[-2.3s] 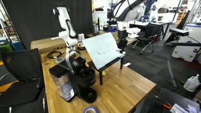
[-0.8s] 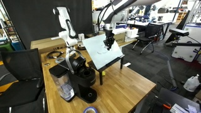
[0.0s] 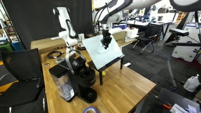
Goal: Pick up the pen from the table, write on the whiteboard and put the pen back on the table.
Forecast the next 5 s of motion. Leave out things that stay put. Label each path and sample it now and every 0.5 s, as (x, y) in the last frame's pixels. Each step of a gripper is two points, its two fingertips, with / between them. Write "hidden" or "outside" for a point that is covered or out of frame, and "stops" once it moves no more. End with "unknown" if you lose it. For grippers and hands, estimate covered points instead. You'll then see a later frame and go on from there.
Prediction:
white marker pen: (105, 47) (105, 48) (105, 48) (106, 49) (107, 48) (105, 48) (104, 48) (106, 46) (114, 47) (121, 46) (119, 46)
gripper: (107, 48)/(106, 49) (106, 49)/(105, 49) (106, 49)/(105, 50) (108, 51)/(107, 51) (109, 49)/(107, 49) (106, 49)/(105, 49) (105, 49)/(104, 49) (106, 47)/(105, 47) (114, 47)/(113, 47) (123, 47)/(121, 48) (122, 45)/(121, 46)

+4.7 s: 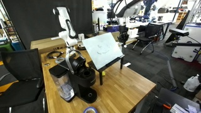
white marker pen: (122, 45) (116, 47) (111, 48) (109, 48) (111, 49) (113, 47) (112, 47) (110, 47) (110, 48) (111, 47) (112, 46)
gripper: (124, 46)/(123, 46) (119, 47)/(117, 47) (113, 49)/(111, 50) (111, 49)/(110, 50) (113, 50)/(111, 51) (115, 48)/(114, 49) (114, 48)/(112, 48) (111, 49)/(110, 49) (111, 49)/(110, 49) (114, 50)/(112, 50) (116, 49)/(114, 49)

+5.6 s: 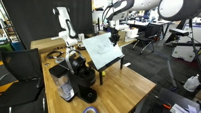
white marker pen: (114, 45) (111, 46) (115, 49) (122, 58) (127, 68) (128, 75) (128, 80) (128, 83) (128, 85) (128, 87) (128, 87)
gripper: (116, 46)/(114, 46) (112, 47)/(111, 48) (117, 49)/(115, 50) (125, 58)/(124, 59) (130, 69)/(129, 70) (132, 76)/(131, 77) (131, 81)/(131, 83) (131, 84)/(131, 85) (131, 85)/(131, 87) (132, 87)/(131, 89) (132, 87)/(131, 89)

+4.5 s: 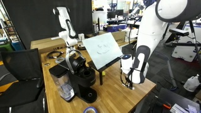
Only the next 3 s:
gripper: (132, 87)/(131, 88) (132, 87)/(131, 89) (132, 86)/(131, 90) (132, 84)/(130, 91) (131, 79)/(129, 87) (131, 73)/(128, 81) (130, 66)/(126, 73)

